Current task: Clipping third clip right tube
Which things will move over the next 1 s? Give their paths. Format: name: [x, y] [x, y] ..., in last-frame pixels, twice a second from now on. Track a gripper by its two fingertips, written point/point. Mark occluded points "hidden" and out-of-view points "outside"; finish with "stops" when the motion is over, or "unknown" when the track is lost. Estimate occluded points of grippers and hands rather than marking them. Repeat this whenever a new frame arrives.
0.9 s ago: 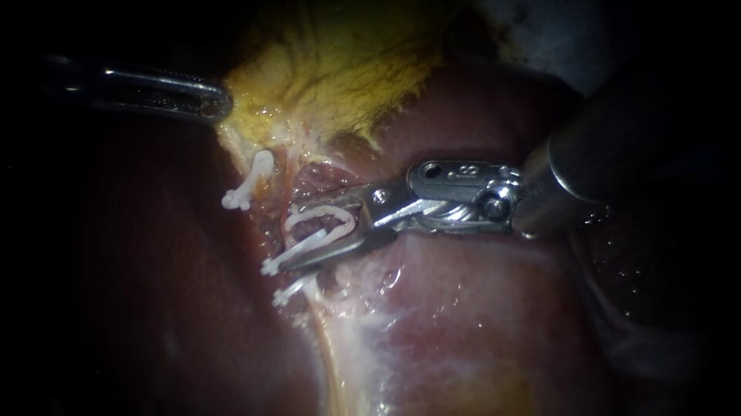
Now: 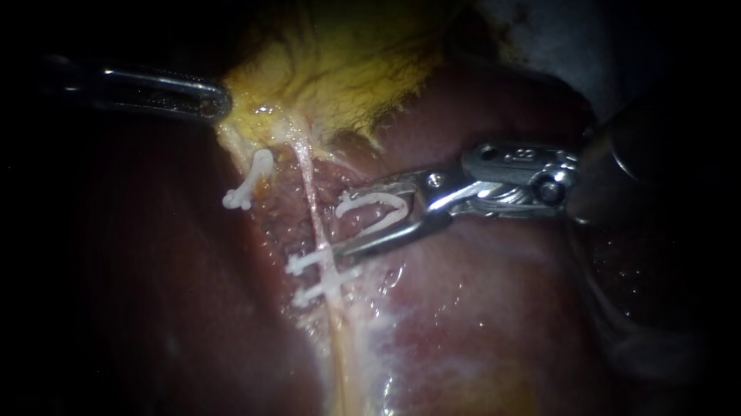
white surgical clip: [373, 216] [332, 215] [307, 218]
right gripper: [340, 196]/[333, 254] [299, 199]/[289, 246] [266, 205]/[271, 242]

